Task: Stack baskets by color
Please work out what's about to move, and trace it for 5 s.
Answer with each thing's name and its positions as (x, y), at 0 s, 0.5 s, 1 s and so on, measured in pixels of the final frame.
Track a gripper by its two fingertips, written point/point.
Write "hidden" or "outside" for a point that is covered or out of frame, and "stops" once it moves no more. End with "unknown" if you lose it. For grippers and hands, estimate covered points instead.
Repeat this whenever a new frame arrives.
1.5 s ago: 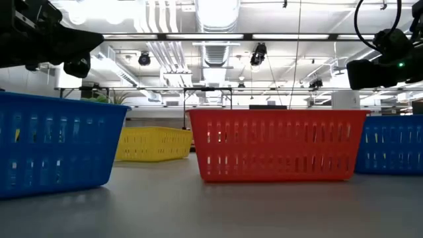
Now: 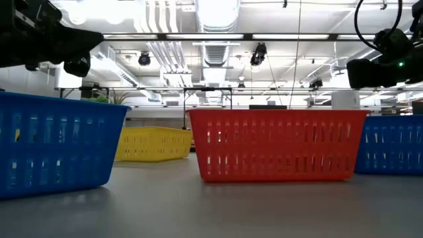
robot's left gripper: (103, 41)/(103, 41) outside outside outside outside outside outside outside outside stops
robot's right gripper: (351, 85)/(352, 85) (318, 57)/(318, 58) (299, 41)/(299, 42) (290, 54)/(290, 54) (273, 67)/(274, 67) (253, 64)/(253, 64) (246, 72)/(246, 72) (230, 72)/(229, 72) (250, 88)/(249, 89) (290, 118)/(281, 118) (280, 142)/(276, 141)

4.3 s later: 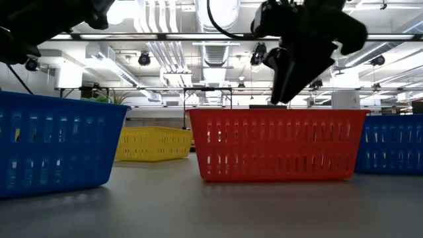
red slotted plastic basket: hidden hidden hidden (260, 97) (248, 63) (252, 86) (253, 113) (254, 119) hidden hidden hidden
robot's right gripper: (282, 102)/(274, 104) (284, 136)/(277, 135) (278, 138)/(278, 138) (253, 88)/(253, 88) (236, 53)/(236, 53) (238, 80)/(238, 80) (243, 111)/(243, 111) (244, 115)/(244, 115) (244, 122)/(244, 122) (245, 124)/(247, 122) (239, 113)/(241, 112)

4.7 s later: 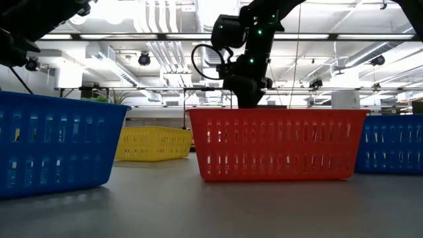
robot's left gripper: outside outside outside outside outside outside outside outside (151, 15)/(151, 15) (186, 45)/(186, 45) (160, 74)/(160, 74)
robot's right gripper: (241, 119)/(244, 118) (239, 111)/(240, 111) (236, 113)/(236, 113) (230, 120)/(230, 120) (218, 103)/(218, 103) (229, 116)/(229, 116) (229, 83)/(229, 83) (245, 70)/(245, 70) (258, 35)/(258, 35) (282, 29)/(282, 29) (298, 23)/(298, 23)

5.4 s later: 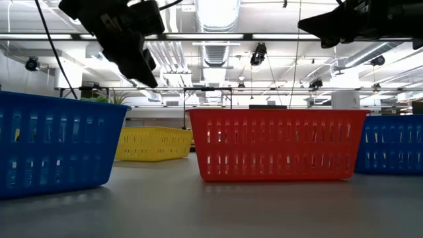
yellow slotted plastic basket: (153, 143) (153, 143) (153, 140) (156, 109) (108, 58) (20, 51) (2, 72) hidden hidden hidden hidden
robot's left gripper: (154, 84)/(153, 83) (155, 127)/(148, 128) (150, 142)/(149, 142) (175, 92)/(175, 92) (116, 28)/(116, 28) outside outside outside outside outside outside
robot's right gripper: (298, 24)/(298, 24) (298, 26)/(298, 26) (298, 25)/(298, 25) (297, 25)/(297, 25) (297, 26)/(297, 26) (296, 31)/(296, 31) (294, 35)/(294, 35) stops

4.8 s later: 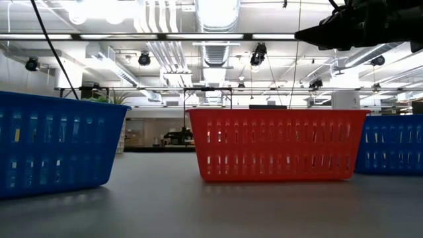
red slotted plastic basket: (277, 145) (277, 145) (277, 145) (277, 145) (277, 145) (277, 145) (277, 145) (277, 145) (277, 145) (266, 144) (248, 144)
robot's left gripper: outside outside (123, 3)/(122, 2) (157, 16)/(152, 12) (179, 31)/(176, 34) (179, 37)/(178, 42) (174, 34)/(174, 39) (172, 31)/(172, 35) stops
robot's right gripper: (294, 35)/(294, 35) (294, 35)/(294, 35) (295, 36)/(295, 36) (295, 38)/(295, 38) (299, 29)/(299, 29) (280, 44)/(280, 44) (282, 56)/(282, 56) (304, 62)/(284, 62) (364, 103)/(329, 105) (367, 113)/(332, 115) (322, 129)/(300, 127)

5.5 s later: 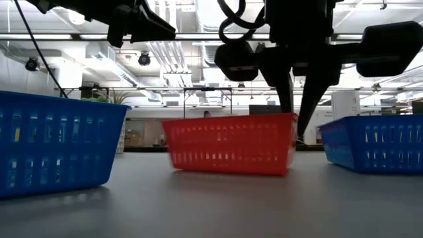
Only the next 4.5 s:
red slotted plastic basket: (231, 143) (229, 123) (221, 75) (249, 92) (253, 108) (255, 119) (252, 122) (252, 122) (254, 135) (254, 138)
robot's left gripper: (172, 31)/(173, 35) (173, 25)/(173, 31) (152, 2)/(154, 7) (141, 6)/(144, 11) (143, 8)/(145, 13) stops
robot's right gripper: (299, 134)/(295, 134) (260, 111)/(260, 111) (212, 63)/(212, 63) (237, 86)/(237, 86) (239, 108)/(239, 108) (239, 117)/(239, 117) (237, 117)/(237, 117) (236, 117)/(237, 117) (237, 116)/(240, 114) (247, 88)/(249, 88)

